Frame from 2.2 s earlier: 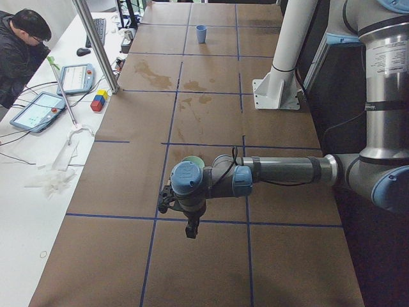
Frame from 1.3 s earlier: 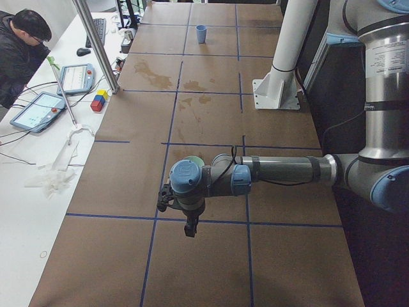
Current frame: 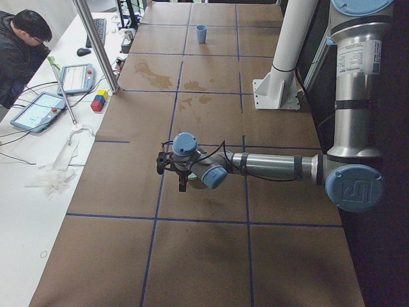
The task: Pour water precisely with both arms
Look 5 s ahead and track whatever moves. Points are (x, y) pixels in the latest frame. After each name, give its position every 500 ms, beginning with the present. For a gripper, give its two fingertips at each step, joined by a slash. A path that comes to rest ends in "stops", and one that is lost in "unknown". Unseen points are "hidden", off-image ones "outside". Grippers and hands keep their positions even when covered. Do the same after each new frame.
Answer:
light green bowl: (192, 168) (192, 168) (192, 167) (192, 164) (191, 136) (190, 108) (191, 89) (197, 90) stops
robot's left gripper: (183, 188)/(185, 169) (191, 183)/(191, 166) (194, 181)/(195, 174) (194, 175)/(194, 174) (187, 148)/(187, 147) (190, 109)/(190, 109) (197, 95)/(197, 94) (201, 96)/(201, 96) (202, 99)/(201, 95) (200, 99)/(198, 87) (197, 109)/(198, 97)

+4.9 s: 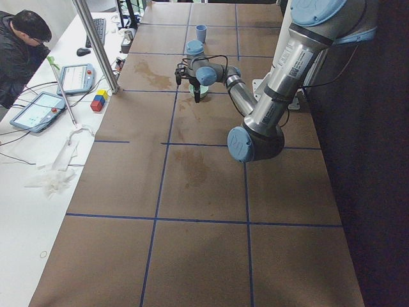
robot's left gripper: (198, 105)/(198, 92) (195, 115)/(197, 102) stops
robot's right gripper: outside outside (208, 8)/(207, 3) (210, 19)/(209, 14) (212, 31)/(211, 25) (212, 36)/(211, 30) (210, 37)/(209, 30) (208, 39)/(207, 32) (207, 41)/(206, 33) (205, 39)/(204, 31) (202, 40)/(201, 33)

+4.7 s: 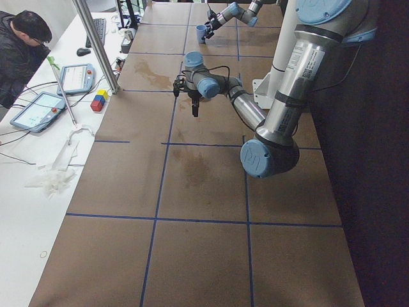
blue cup: (201, 34) (200, 32) (198, 30) (196, 28) (195, 26) (194, 24) (190, 36) (188, 47) (189, 53) (191, 59) (192, 62)
robot's right gripper: (204, 39)/(202, 32) (201, 41)/(200, 33) (199, 39)/(199, 32) (198, 35)/(197, 29) (196, 32)/(194, 25) (195, 32)/(192, 24) (189, 42)/(186, 34) (191, 57)/(188, 47) (196, 67)/(192, 56) stops

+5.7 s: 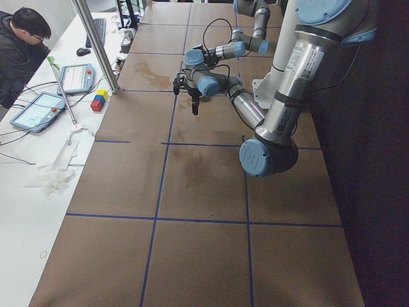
blue cup: (193, 63) (193, 64) (193, 64) (193, 64) (194, 64) (194, 64) (194, 63) (194, 60) (194, 56) (195, 53) (198, 43)
robot's right gripper: (194, 65)/(190, 55) (194, 65)/(190, 54) (194, 65)/(190, 54) (194, 65)/(190, 54) (194, 65)/(190, 54) (194, 65)/(190, 54) (194, 65)/(190, 54) (194, 66)/(190, 54) (195, 66)/(192, 54) (195, 61)/(194, 52) (198, 50)/(197, 42)

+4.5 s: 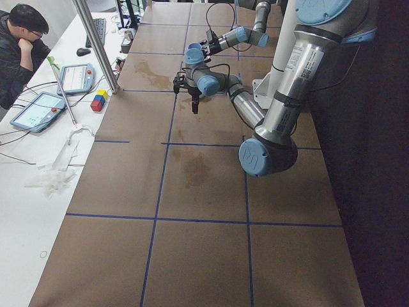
blue cup: (195, 52) (198, 43) (201, 34) (201, 30) (200, 28) (198, 28) (196, 31) (196, 32) stops
robot's right gripper: (195, 61)/(194, 52) (198, 49)/(197, 41) (201, 39)/(201, 32) (202, 38)/(201, 31) (200, 36)/(200, 29) (198, 34)/(198, 27) (195, 38)/(196, 31) stops

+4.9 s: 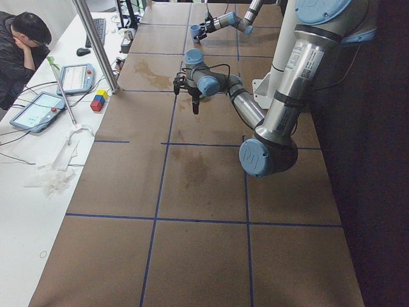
robot's left gripper: (197, 114)/(197, 101) (197, 115)/(197, 102) (197, 115)/(198, 102) (197, 115)/(197, 102) (197, 114)/(197, 101) (197, 114)/(197, 101) (196, 114)/(196, 101) (196, 114)/(196, 101) (197, 113)/(197, 100) (200, 108)/(199, 96) (201, 102)/(200, 90)
robot's right gripper: (196, 38)/(196, 31) (197, 39)/(197, 32) (201, 40)/(200, 33) (206, 36)/(205, 30) (210, 31)/(209, 25) (212, 30)/(210, 23) (211, 25)/(209, 19) (208, 12)/(206, 6) (207, 0)/outside outside outside

